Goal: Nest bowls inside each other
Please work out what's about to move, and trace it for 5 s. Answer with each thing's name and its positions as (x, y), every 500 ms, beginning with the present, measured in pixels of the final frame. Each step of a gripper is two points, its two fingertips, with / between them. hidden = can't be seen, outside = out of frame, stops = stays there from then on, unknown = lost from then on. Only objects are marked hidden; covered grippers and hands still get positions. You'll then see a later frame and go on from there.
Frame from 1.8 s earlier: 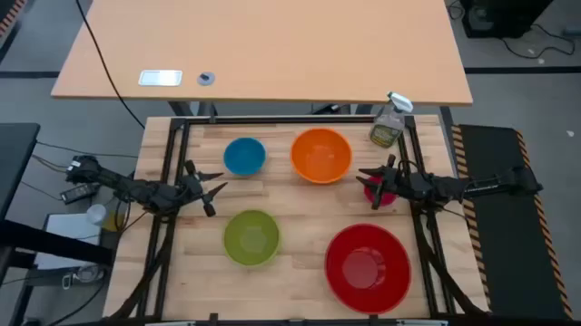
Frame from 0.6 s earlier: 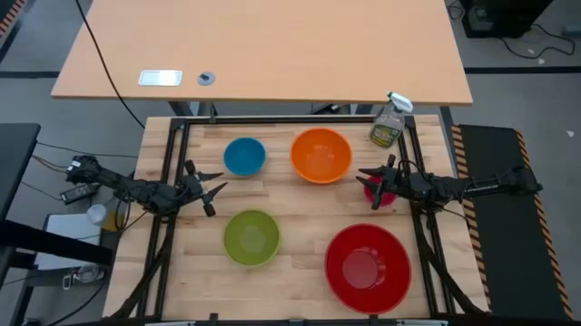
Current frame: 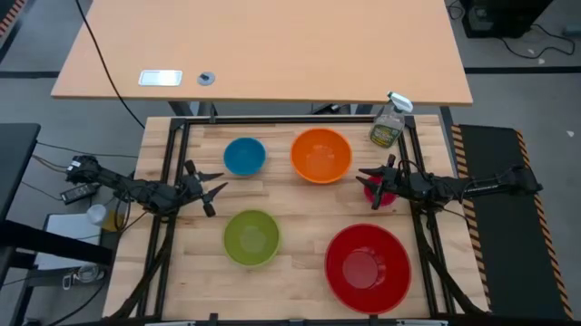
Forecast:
robot's left gripper: (225, 175)/(228, 183) (219, 164)/(221, 171) (216, 161)/(215, 164) (215, 161)/(213, 162) (196, 142)/(191, 145) (207, 133)/(210, 138) (223, 146)/(227, 154) (237, 168)/(242, 175) (234, 159)/(241, 166) (232, 150)/(240, 157) (232, 150)/(241, 157)
robot's right gripper: (356, 176)/(359, 170) (356, 176)/(359, 170) (357, 173)/(359, 168) (371, 162)/(370, 157) (392, 150)/(389, 146) (356, 151)/(356, 149) (329, 151)/(331, 147) (328, 145)/(333, 141) (344, 150)/(354, 145) (343, 150)/(351, 146) (343, 154)/(346, 152)

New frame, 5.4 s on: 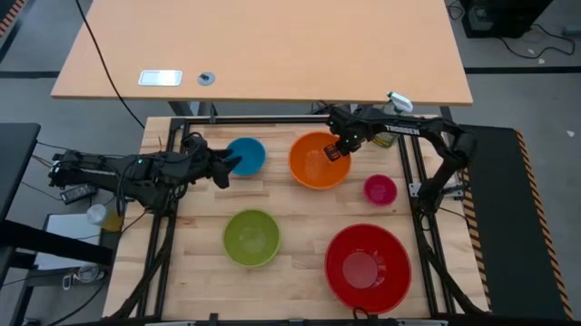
orange bowl: (320, 160) (325, 166) (323, 170) (328, 183) (346, 212) (363, 240) (366, 249) (367, 255) stops
robot's right gripper: (343, 153)/(344, 153) (345, 151)/(345, 151) (343, 154)/(343, 154) (341, 159)/(342, 159) (344, 179)/(344, 179) (367, 214)/(367, 213) (375, 221)/(375, 220) (370, 220)/(371, 219) (371, 220)/(372, 216) (379, 225)/(381, 218) (374, 216)/(379, 205)

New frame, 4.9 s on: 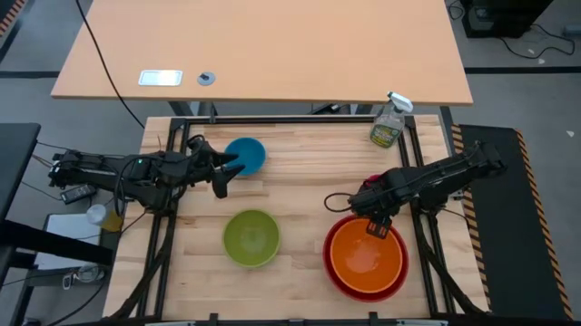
green bowl: (251, 238) (251, 238) (251, 238) (251, 238) (254, 241) (259, 246) (259, 243) (274, 240) (297, 241) (320, 242) (356, 252)
robot's left gripper: (238, 156)/(245, 165) (242, 161)/(248, 170) (235, 201)/(238, 211) (230, 220)/(229, 233) (230, 220)/(229, 233) (230, 220)/(229, 233) (230, 220)/(229, 233) (230, 220)/(229, 233) (229, 219)/(228, 232) (233, 205)/(234, 219) (234, 202)/(235, 215)
robot's right gripper: (381, 221)/(386, 209) (333, 204)/(338, 195) (288, 209)/(293, 200) (263, 214)/(269, 204) (267, 224)/(271, 216) (268, 222)/(268, 222) (264, 215)/(264, 215) (271, 214)/(271, 213) (282, 208)/(282, 208) (317, 213)/(317, 212) (355, 224)/(356, 224)

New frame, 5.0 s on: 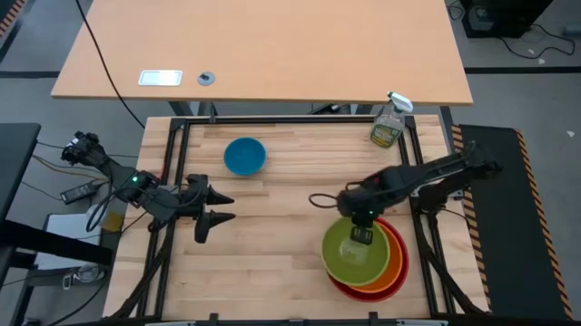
blue bowl: (244, 156) (244, 156) (244, 156) (244, 156) (244, 156) (244, 156) (244, 156) (244, 157) (244, 162) (249, 167) (275, 172)
robot's left gripper: (234, 202)/(235, 215) (234, 200)/(236, 213) (234, 200)/(236, 213) (235, 200)/(236, 213) (233, 187)/(238, 198) (218, 172)/(227, 175) (209, 160)/(221, 160) (218, 160)/(228, 158) (229, 164)/(235, 163) (235, 166)/(235, 166) (256, 163)/(256, 163)
robot's right gripper: (355, 224)/(356, 224) (363, 230)/(364, 229) (367, 234)/(368, 229) (373, 227)/(376, 216) (351, 202)/(358, 192) (294, 158)/(301, 151) (287, 168)/(293, 161) (286, 167)/(292, 160) (287, 169)/(293, 162) (294, 173)/(300, 166) (321, 165)/(327, 158)

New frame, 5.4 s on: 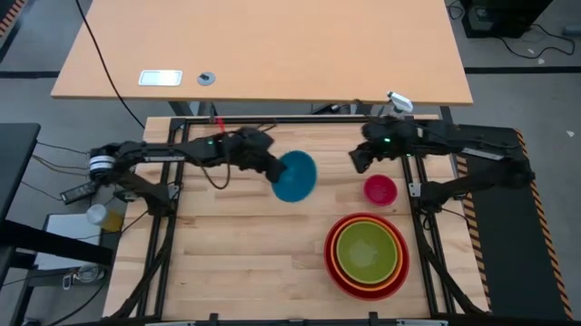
blue bowl: (293, 177) (333, 217) (358, 241) (362, 246) (361, 246) stops
robot's left gripper: (286, 167)/(286, 167) (333, 204)/(334, 204) (359, 222)/(359, 222) (355, 229)/(355, 229) (358, 227)/(361, 237) (355, 215)/(356, 228) (358, 211)/(357, 223) (364, 225)/(361, 238) (330, 213)/(330, 226) (288, 200)/(289, 211) (278, 193)/(280, 203)
robot's right gripper: (348, 154)/(356, 148) (373, 158)/(382, 155) (391, 177)/(401, 173) (392, 180)/(402, 176) (391, 178)/(401, 174) (390, 186)/(400, 181) (388, 192)/(398, 188) (387, 185)/(397, 182) (381, 181)/(391, 175) (385, 181)/(391, 174) (384, 180)/(387, 176)

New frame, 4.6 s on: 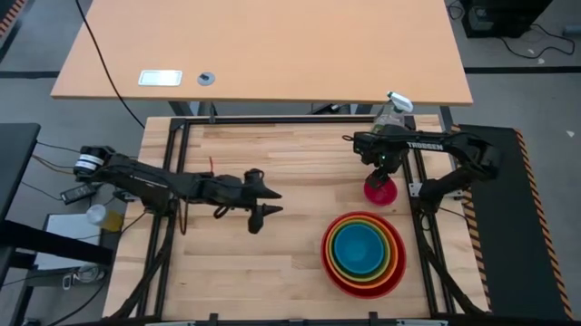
small pink bowl: (380, 190) (376, 189) (371, 187) (366, 191) (363, 218) (362, 240) (360, 248) stops
robot's left gripper: (283, 197)/(284, 208) (278, 193)/(280, 204) (278, 193)/(280, 204) (278, 193)/(280, 203) (278, 193)/(280, 204) (278, 193)/(280, 204) (278, 193)/(281, 204) (261, 184)/(263, 195) (232, 166)/(233, 175) (216, 160)/(216, 165) (219, 164)/(219, 169)
robot's right gripper: (385, 181)/(390, 175) (384, 180)/(386, 177) (386, 180)/(386, 179) (371, 177)/(371, 177) (366, 204)/(367, 203) (364, 230)/(364, 229) (368, 241)/(369, 239) (365, 231)/(369, 225) (375, 179)/(378, 176) (382, 163)/(383, 162) (383, 159)/(383, 159)

